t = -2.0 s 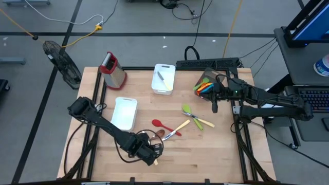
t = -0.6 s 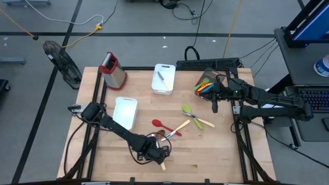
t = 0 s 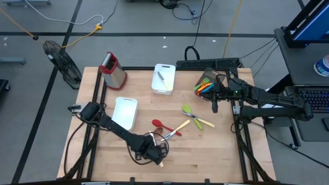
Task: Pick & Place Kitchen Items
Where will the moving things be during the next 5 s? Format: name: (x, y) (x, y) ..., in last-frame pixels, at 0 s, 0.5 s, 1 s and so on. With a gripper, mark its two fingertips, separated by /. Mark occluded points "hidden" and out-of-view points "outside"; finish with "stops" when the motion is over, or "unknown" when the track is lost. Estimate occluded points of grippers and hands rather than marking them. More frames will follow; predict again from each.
cream-handled knife: (156, 149) (153, 145) (151, 142) (150, 140) (149, 140) (150, 133) (153, 118) (163, 97) (171, 77) (171, 72) (166, 77)
robot's left gripper: (150, 154)/(155, 152) (148, 146)/(153, 144) (148, 144)/(152, 143) (147, 146)/(152, 145) (146, 145)/(148, 145) (144, 142)/(145, 142) (155, 124)/(156, 124) (167, 102)/(168, 102) (171, 80)/(172, 80) (174, 75)/(174, 75) (165, 83)/(166, 83)

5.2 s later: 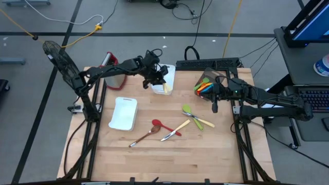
robot's left gripper: (164, 83)/(165, 83) (164, 87)/(165, 86) (165, 86)/(166, 85) (163, 85)/(165, 83) (163, 84)/(165, 83) (163, 85)/(165, 83) (164, 83)/(166, 81) (163, 84)/(165, 82) (164, 82)/(166, 81) (167, 84)/(169, 84) (166, 102)/(167, 104)
robot's right gripper: (199, 95)/(199, 95) (199, 95)/(199, 95) (199, 95)/(199, 95) (199, 95)/(199, 95) (199, 95)/(199, 95) (199, 95)/(199, 95) (199, 95)/(199, 95) (199, 95)/(199, 95) (199, 95)/(199, 95) (199, 95)/(199, 95) (198, 105)/(198, 105)

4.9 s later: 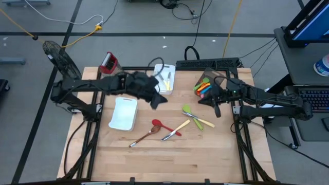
robot's left gripper: (166, 99)/(167, 101) (159, 97)/(160, 99) (142, 100)/(143, 102) (127, 106)/(127, 108) (121, 110)/(120, 113) stops
robot's right gripper: (199, 103)/(199, 103) (193, 112)/(193, 112) (178, 119)/(178, 118) (170, 123)/(170, 123) (174, 129)/(174, 129) (179, 132)/(176, 126) (182, 129)/(179, 123) (184, 130)/(181, 124) (187, 128)/(184, 122) (185, 127)/(185, 125) (183, 126)/(182, 124)

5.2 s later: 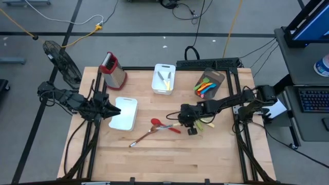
cream-handled knife: (173, 125) (163, 112) (167, 87) (171, 76) (164, 78) (162, 80) (162, 81) stops
robot's right gripper: (181, 125)/(180, 123) (172, 118)/(172, 116) (167, 92)/(167, 92) (170, 80)/(170, 81) (166, 83)/(167, 84) (161, 82)/(162, 84) (163, 84)/(164, 86) (164, 83)/(166, 85) (163, 83)/(165, 86) (159, 81)/(161, 83) (163, 91)/(164, 90)

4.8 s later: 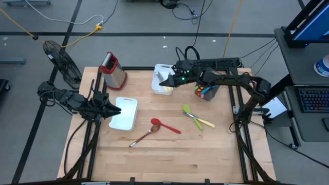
robot's left gripper: (122, 111)/(121, 113) (122, 110)/(121, 112) (122, 110)/(121, 112) (122, 105)/(122, 107) stops
robot's right gripper: (159, 85)/(161, 85) (172, 101)/(172, 100) (189, 113)/(189, 113) (197, 119)/(198, 117) (206, 126)/(208, 121) (207, 125)/(208, 120) (205, 124)/(206, 120) (206, 126)/(207, 121) (210, 127)/(211, 123) (210, 124)/(211, 122) (206, 124)/(207, 122)

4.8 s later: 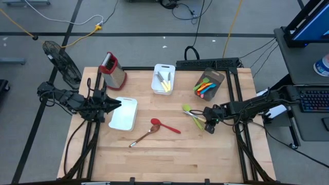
cream-handled knife: (199, 118) (197, 118) (193, 117) (188, 117) (188, 118) (190, 109) (184, 87) (168, 78) (163, 69) (163, 71) (163, 77)
robot's right gripper: (209, 124)/(210, 122) (204, 123)/(205, 121) (199, 123)/(200, 122) (193, 124)/(193, 122) (192, 130)/(192, 129) (191, 116)/(190, 115) (184, 98)/(184, 97) (167, 85)/(167, 85) (162, 75)/(162, 76) (162, 78)/(162, 80) (162, 83)/(163, 85)

